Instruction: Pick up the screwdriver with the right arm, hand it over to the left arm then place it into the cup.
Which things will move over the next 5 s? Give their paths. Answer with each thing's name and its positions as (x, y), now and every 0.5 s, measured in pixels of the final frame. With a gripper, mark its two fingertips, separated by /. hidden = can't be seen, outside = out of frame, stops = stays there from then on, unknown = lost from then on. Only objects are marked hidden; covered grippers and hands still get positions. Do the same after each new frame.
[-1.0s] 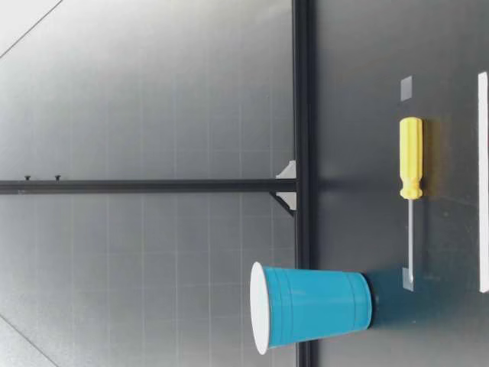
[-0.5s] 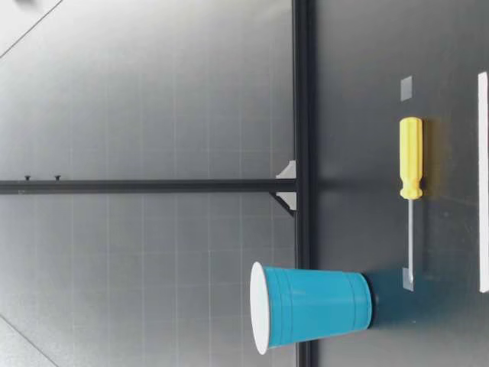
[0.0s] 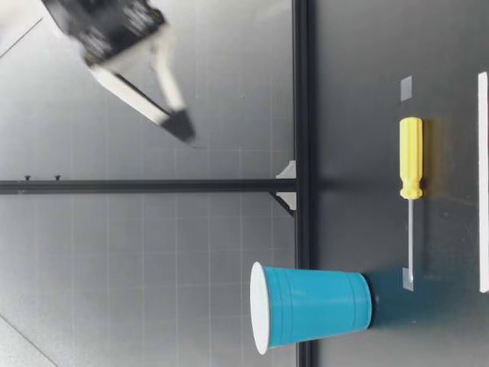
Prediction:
yellow-handled screwdriver: (411, 176) (411, 176) (411, 176) (411, 176) (414, 177) (325, 188) (226, 203) (139, 221) (125, 242) stops
right gripper: (192, 141)/(187, 138) (335, 183)/(327, 179) (405, 186)/(393, 182) (429, 187)/(407, 184) (427, 188)/(415, 186) (330, 200)/(323, 196) (221, 216)/(222, 212) (125, 237)/(133, 232) (112, 260)/(120, 252) stops
left gripper: outside outside outside outside outside outside outside (56, 303)/(77, 288) (43, 264)/(66, 252) (55, 245)/(65, 243) (53, 245)/(64, 242)

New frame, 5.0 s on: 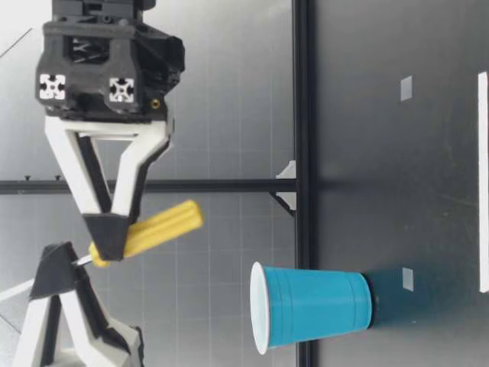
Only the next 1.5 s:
yellow-handled screwdriver: (126, 242) (156, 269) (186, 295) (215, 322)
right gripper: (113, 260)/(122, 252) (89, 221)/(104, 216) (65, 182)/(86, 181) (41, 143)/(68, 146)
left gripper: (53, 245)/(64, 242) (97, 267)/(105, 265) (140, 289)/(146, 287) (183, 310)/(186, 310)

